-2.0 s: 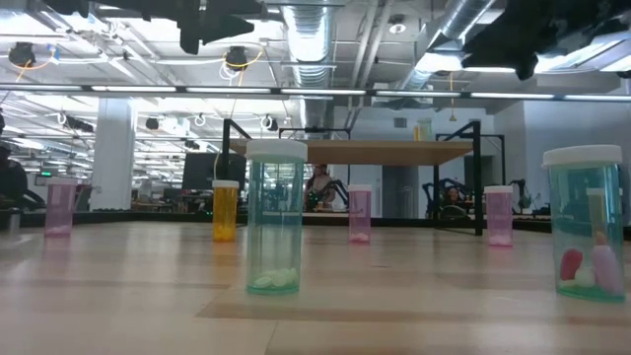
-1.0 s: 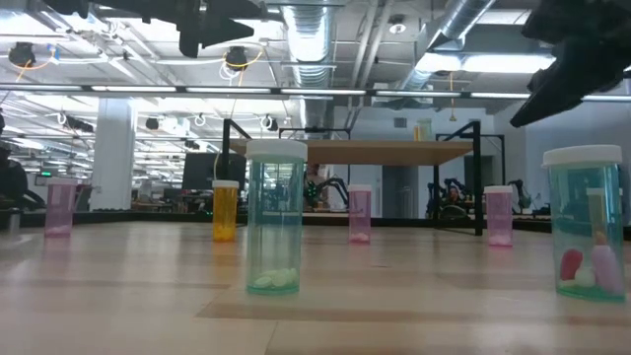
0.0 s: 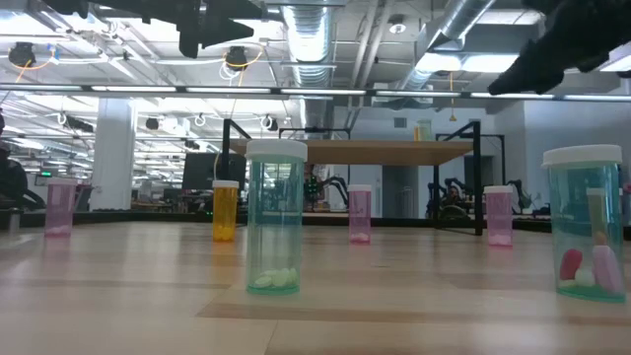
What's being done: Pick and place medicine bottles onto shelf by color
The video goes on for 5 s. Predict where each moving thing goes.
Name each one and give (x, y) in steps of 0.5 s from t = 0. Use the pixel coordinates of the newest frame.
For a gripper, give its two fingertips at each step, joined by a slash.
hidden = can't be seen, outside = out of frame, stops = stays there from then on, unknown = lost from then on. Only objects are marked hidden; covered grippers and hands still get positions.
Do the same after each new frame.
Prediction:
pink pill bottle with white cap: (499, 216) (499, 216) (498, 216) (497, 216) (495, 214) (474, 188) (433, 112) (439, 94) (433, 117) (428, 128) (427, 127)
robot's right gripper: (500, 80)/(489, 92) (512, 137)/(502, 145) (505, 161)/(493, 167) (493, 195)/(486, 197) (490, 205)/(486, 205) (470, 175)/(467, 176) (431, 95)/(433, 98) (441, 79)/(445, 82) (432, 111)/(436, 113) (428, 121)/(434, 124) (430, 104)/(438, 108)

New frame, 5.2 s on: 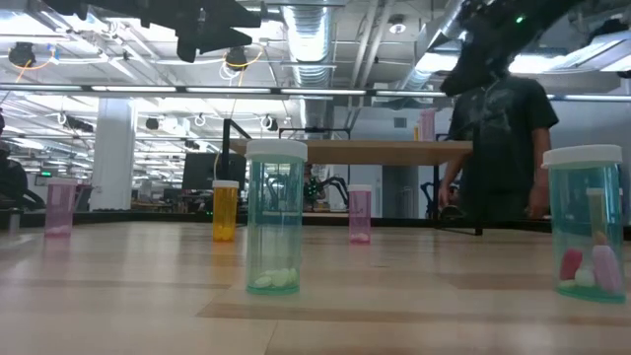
robot's left gripper: (253, 41)/(261, 26) (253, 41)/(260, 27) (253, 42)/(261, 26) (252, 42)/(260, 27) (252, 42)/(260, 27) (258, 34)/(262, 15) (290, 72)/(292, 60) (347, 132)/(347, 127) (362, 178)/(366, 177) (360, 185)/(362, 183) (356, 189)/(357, 184)
robot's right gripper: (440, 89)/(446, 93) (484, 76)/(482, 88) (494, 70)/(487, 84) (493, 69)/(486, 83) (501, 49)/(490, 66) (525, 12)/(507, 33) (521, 17)/(504, 37) (521, 18)/(504, 38) (522, 22)/(505, 41) stops

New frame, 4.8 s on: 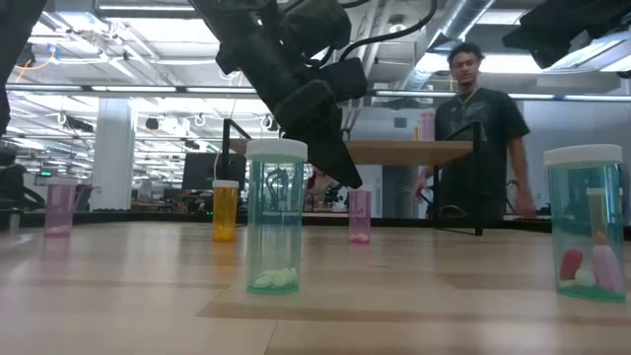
pink pill bottle with white cap: (360, 214) (360, 214) (360, 214) (360, 214) (363, 214) (362, 214) (362, 214) (363, 214) (363, 214) (367, 206) (388, 111)
robot's left gripper: (356, 188)/(357, 186) (356, 189)/(357, 185) (359, 211)/(361, 212) (360, 210)/(362, 210) (375, 184)/(377, 182) (370, 186)/(372, 184) (368, 180)/(372, 177) (369, 187)/(373, 184) (362, 208)/(364, 208) (369, 197)/(370, 196) (388, 101)/(389, 100)
robot's right gripper: (522, 23)/(505, 42) (522, 25)/(505, 43) (521, 28)/(505, 45) (520, 30)/(504, 47) (519, 31)/(503, 48) (519, 31)/(503, 48) (519, 33)/(504, 49) stops

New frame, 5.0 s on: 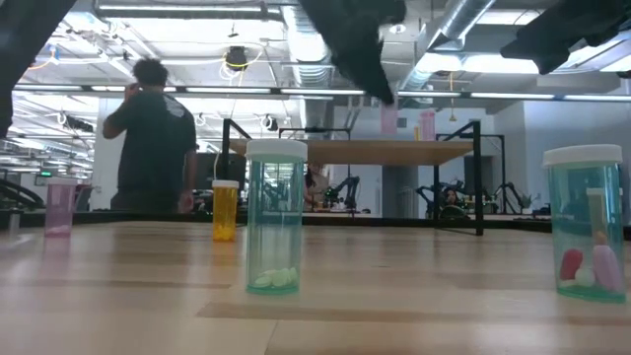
pink pill bottle with white cap: (388, 111) (370, 107) (361, 114) hidden hidden hidden hidden (362, 124) (385, 101) (391, 94) (386, 84)
robot's left gripper: (388, 101)/(389, 100) (369, 90)/(371, 90) (366, 100)/(370, 99) (362, 102)/(369, 98) (349, 135)/(366, 131) (350, 148)/(365, 145) (352, 152)/(362, 150) (362, 129)/(366, 127) (396, 98)/(400, 96) (398, 90)/(402, 88) (399, 85)/(402, 82)
robot's right gripper: (518, 37)/(503, 53) (518, 36)/(503, 53) (510, 34)/(498, 50) (512, 41)/(499, 56) (512, 40)/(499, 55) (512, 40)/(499, 55) (512, 40)/(499, 55) (513, 41)/(500, 56) (516, 53)/(505, 68) (516, 52)/(504, 68) (515, 62)/(504, 76)

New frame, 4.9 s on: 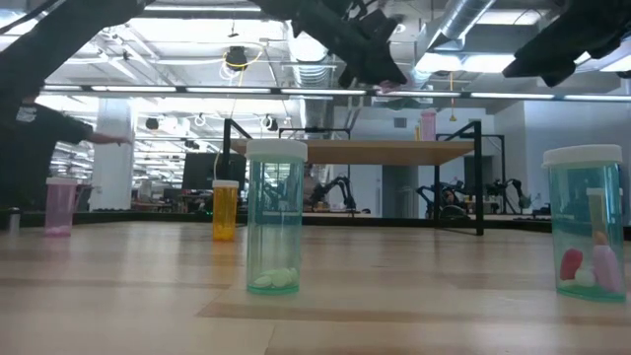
pink pill bottle with white cap: (388, 86) (376, 79) (332, 40) (329, 11) (361, 7) (384, 18) stops
robot's left gripper: (400, 84)/(403, 82) (385, 81)/(388, 79) (342, 35)/(345, 30) (336, 13)/(337, 7) (380, 3)/outside (394, 11)/(396, 4) (395, 9)/(397, 0) (395, 10)/outside (395, 11)/(398, 1) (394, 21)/(397, 10) (379, 67)/(389, 52)
robot's right gripper: (515, 59)/(504, 74) (517, 62)/(505, 77) (503, 37)/(492, 53) outside outside/(434, 11) outside/(427, 15) outside outside/(396, 8) outside outside (393, 3)/(392, 15)

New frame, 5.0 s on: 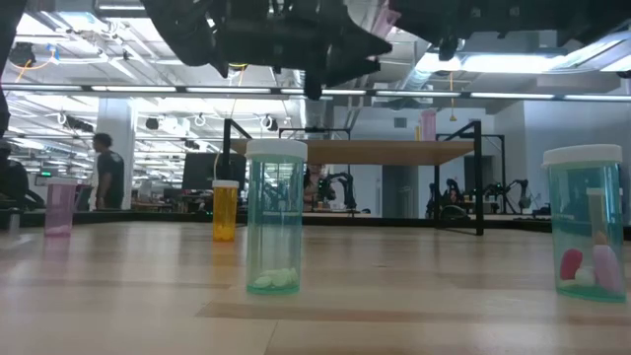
pink pill bottle with white cap: (385, 20) (379, 51) (380, 84) (375, 124) (375, 133) stops
robot's left gripper: (379, 67)/(389, 52) (349, 86)/(362, 77) (350, 83)/(363, 72) (351, 82)/(364, 71) (351, 83)/(364, 72) (351, 84)/(364, 74) (360, 83)/(370, 69) (365, 75)/(374, 63) (308, 90)/(309, 79) (247, 147)/(239, 141) (236, 178)/(227, 178)
robot's right gripper: (393, 3)/(392, 15) (389, 33)/(391, 42) (380, 66)/(386, 71) (371, 113)/(377, 115) (370, 116)/(378, 119) (367, 103)/(378, 107) (410, 22)/(415, 30) (488, 59)/(478, 74) (494, 53)/(481, 66) (492, 50)/(479, 64) (491, 49)/(478, 63)

